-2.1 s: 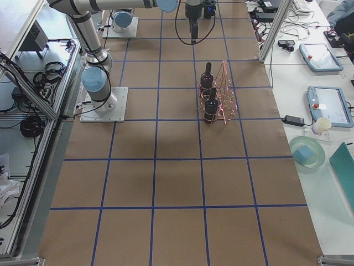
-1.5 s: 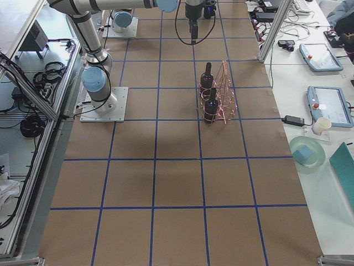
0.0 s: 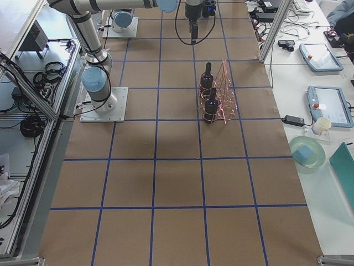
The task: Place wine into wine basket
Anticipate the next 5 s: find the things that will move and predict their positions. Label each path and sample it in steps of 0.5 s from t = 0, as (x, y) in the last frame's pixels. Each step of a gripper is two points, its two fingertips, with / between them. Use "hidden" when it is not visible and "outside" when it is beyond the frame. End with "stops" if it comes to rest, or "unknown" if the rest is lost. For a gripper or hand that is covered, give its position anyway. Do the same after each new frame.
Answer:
dark wine bottle: (206, 6) (200, 15) (194, 24) (188, 33) (185, 37) (182, 41) (179, 43) stops
robot's left gripper: outside outside (204, 1)/(204, 3) (192, 17)/(192, 20) (185, 24)/(184, 27) (183, 27)/(183, 29) (183, 28)/(182, 31) (184, 24)/(183, 30) (194, 6)/(194, 14) outside outside
robot's right gripper: (192, 33)/(193, 45) (192, 33)/(193, 45) (192, 33)/(193, 45) (192, 34)/(193, 45) (192, 34)/(193, 45) (192, 34)/(193, 45) (192, 34)/(193, 45) (192, 34)/(193, 45) (191, 33)/(192, 44) (188, 23)/(188, 34) (182, 14)/(181, 24)

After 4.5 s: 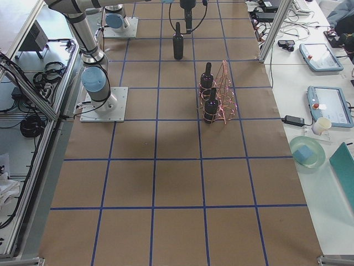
dark wine bottle: (178, 44) (178, 44) (178, 44) (178, 44) (178, 44) (178, 44) (179, 43) (180, 42) (181, 40) (180, 41) (176, 52)
robot's right gripper: (188, 24)/(189, 34) (182, 14)/(181, 24) (178, 12)/(177, 21) (179, 19)/(178, 28) (178, 25)/(178, 34) (178, 27)/(178, 34) (178, 29)/(178, 34) (178, 30)/(178, 33) (181, 26)/(181, 29) (180, 25)/(180, 29) (176, 36)/(176, 41)

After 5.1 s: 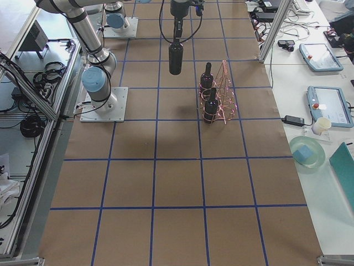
dark wine bottle: (176, 54) (187, 62) (199, 70) (206, 74) (212, 78) (212, 79) (213, 81) (213, 82) (213, 85) (211, 89) (210, 92)
robot's right gripper: (177, 38)/(177, 43) (185, 50)/(186, 55) (200, 55)/(201, 60) (209, 59)/(210, 64) (213, 64)/(214, 69) (213, 66)/(214, 71) (215, 67)/(216, 72) (215, 69)/(216, 74) (214, 72)/(216, 77) (216, 76)/(217, 80) (214, 78)/(215, 82)

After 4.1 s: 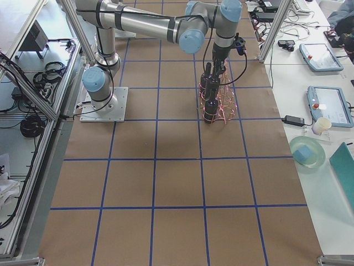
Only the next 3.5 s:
dark wine bottle: (212, 86) (211, 89) (210, 92) (209, 95) stops
robot's right gripper: (214, 73)/(216, 78) (215, 76)/(217, 81) (214, 78)/(215, 83) (211, 80)/(212, 85) (213, 70)/(215, 83) (196, 39)/(197, 51) (188, 25)/(189, 36) (188, 27)/(190, 38)

